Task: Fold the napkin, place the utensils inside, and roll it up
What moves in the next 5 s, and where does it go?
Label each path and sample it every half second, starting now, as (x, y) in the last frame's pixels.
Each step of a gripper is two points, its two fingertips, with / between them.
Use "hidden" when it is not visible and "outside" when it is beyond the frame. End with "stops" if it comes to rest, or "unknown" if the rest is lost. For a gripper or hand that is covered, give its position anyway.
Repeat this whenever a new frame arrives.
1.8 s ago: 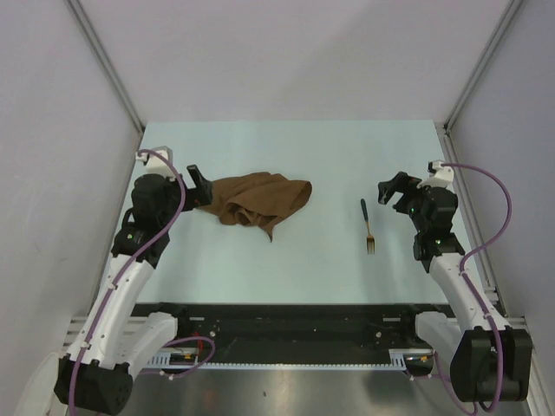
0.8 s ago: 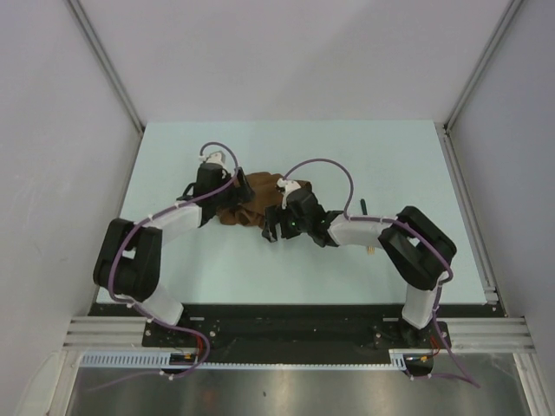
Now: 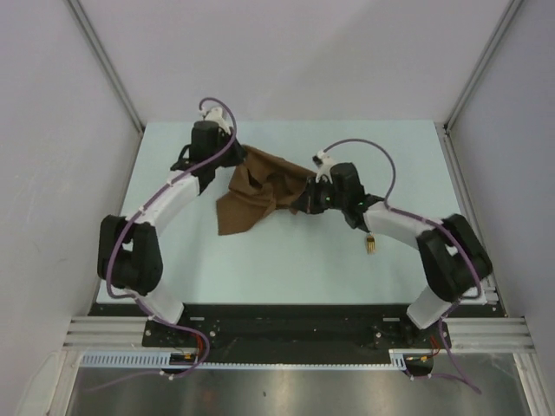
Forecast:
brown cloth napkin: (263, 186) (251, 150) (261, 168) (269, 181) (272, 181) (272, 181) (275, 178) (275, 181) stops
robot's left gripper: (246, 153)/(246, 153) (192, 88)/(192, 88) (206, 123)/(221, 111) (209, 139)/(231, 131) (210, 203)/(234, 195) (220, 216)/(240, 209) (232, 216)/(232, 216) (248, 189)/(273, 193) (240, 231)/(259, 228) (265, 237)/(281, 234) (262, 243)/(278, 245)
robot's right gripper: (291, 206)/(291, 206) (320, 177)/(320, 177) (334, 178)/(334, 178) (335, 188)/(335, 188) (337, 193)/(337, 193) (336, 199)/(336, 199) (336, 199)/(336, 199) (348, 204)/(348, 204) stops

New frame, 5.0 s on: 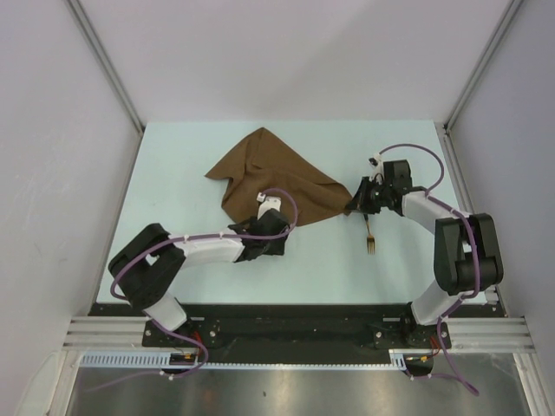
brown cloth napkin: (275, 185) (275, 185) (275, 185) (278, 185) (273, 169) (267, 153) (270, 159) (281, 184) (291, 205) (293, 195) (293, 195)
robot's left gripper: (263, 243)/(280, 245) (256, 242)/(270, 244) (264, 244)/(264, 244) (239, 224)/(239, 224) (156, 152)/(156, 152) (168, 107)/(168, 107) (132, 112)/(132, 112) (136, 77)/(136, 77) (201, 150)/(227, 149) (236, 162)/(263, 160) (272, 211)/(297, 213)
robot's right gripper: (347, 208)/(347, 208) (347, 207)/(347, 207) (347, 206)/(347, 206) (341, 189)/(341, 189) (354, 135)/(354, 135) (352, 113)/(352, 113) (364, 132)/(364, 132) (350, 94)/(350, 94) (311, 149)/(324, 161) (325, 140)/(342, 144) (351, 205)/(369, 212)

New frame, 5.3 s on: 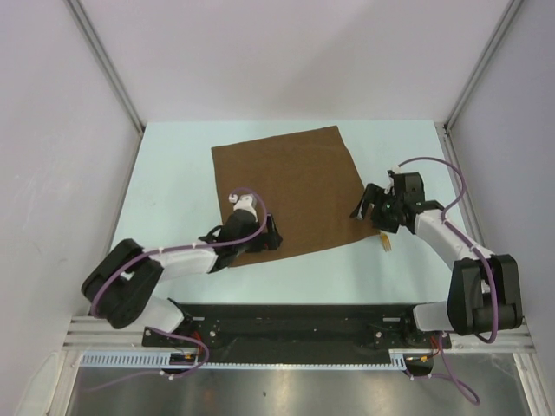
brown cloth napkin: (293, 195) (293, 195) (293, 195) (292, 195) (289, 194) (285, 193) (272, 187) (266, 184) (263, 183) stops
robot's left gripper: (256, 240)/(280, 237) (235, 249)/(259, 243) (230, 247)/(256, 242) (223, 214)/(249, 211) (215, 200)/(243, 200) (200, 198)/(230, 198) (190, 197)/(220, 196) stops
robot's right gripper: (352, 216)/(372, 225) (355, 227)/(376, 237) (365, 230)/(381, 239) (369, 229)/(378, 234) (374, 228)/(374, 228) (355, 193)/(355, 193) (287, 165)/(287, 165) (262, 150)/(262, 150) (242, 147)/(242, 147) (235, 144)/(235, 144) (229, 139)/(230, 140)

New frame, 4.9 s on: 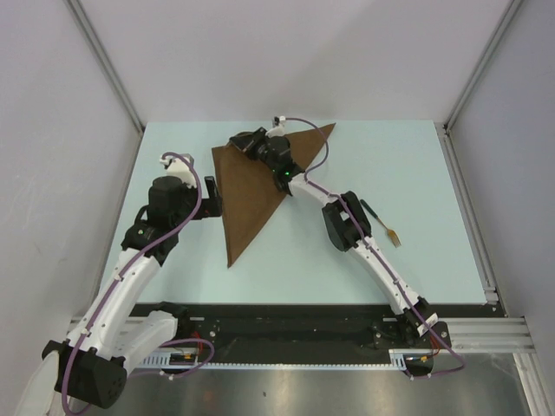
brown cloth napkin: (260, 181) (260, 181) (260, 181) (260, 181) (260, 181) (260, 181) (260, 181) (266, 183) (282, 187) (290, 189) (290, 189)
robot's left gripper: (189, 199)/(220, 197) (188, 199)/(218, 197) (197, 200)/(222, 194) (215, 228)/(234, 221) (215, 236)/(234, 229) (211, 229)/(230, 221) (211, 227)/(229, 219) (211, 227)/(229, 218) (209, 215)/(228, 207) (204, 170)/(228, 164) (203, 183)/(227, 176)
robot's right gripper: (231, 140)/(231, 140) (225, 134)/(235, 141) (279, 126)/(288, 135) (318, 140)/(328, 148) (317, 156)/(324, 164) (309, 162)/(313, 166) (305, 161)/(309, 164) (310, 167)/(310, 167) (336, 183)/(336, 183) (339, 174)/(349, 180) (363, 202)/(379, 206)

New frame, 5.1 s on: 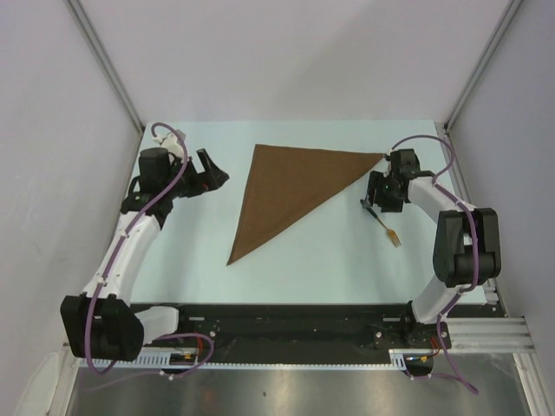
gold fork with dark handle: (381, 223) (380, 223) (376, 224) (353, 204) (293, 186) (296, 190) (301, 194) stops
robot's right gripper: (364, 206)/(381, 210) (373, 221)/(390, 224) (376, 229)/(379, 229) (353, 210)/(353, 210) (291, 189)/(291, 189) (291, 192)/(291, 192) (296, 193)/(300, 200) (296, 174)/(305, 179) (300, 179)/(310, 181) (299, 183)/(307, 185) (294, 182)/(303, 184)

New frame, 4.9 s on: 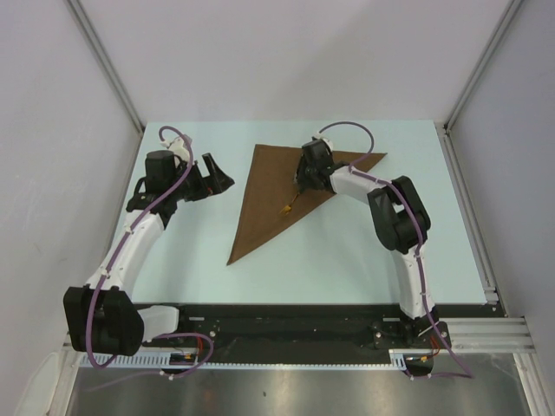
gold fork with dark handle: (300, 192) (303, 195) (307, 199) (305, 201) stops
robot's left gripper: (210, 188)/(232, 181) (210, 188)/(233, 181) (210, 188)/(233, 181) (211, 188)/(233, 182) (211, 189)/(234, 183) (212, 189)/(235, 183) (213, 191)/(236, 185) (213, 195)/(236, 188) stops
robot's right gripper: (295, 181)/(303, 183) (297, 183)/(305, 185) (303, 188)/(312, 191) (287, 194)/(296, 195) (279, 204)/(288, 204) (280, 206)/(289, 206) (358, 156)/(366, 162) (380, 159)/(384, 165) (383, 152)/(385, 156) (383, 154)/(383, 154) (357, 145)/(357, 145)

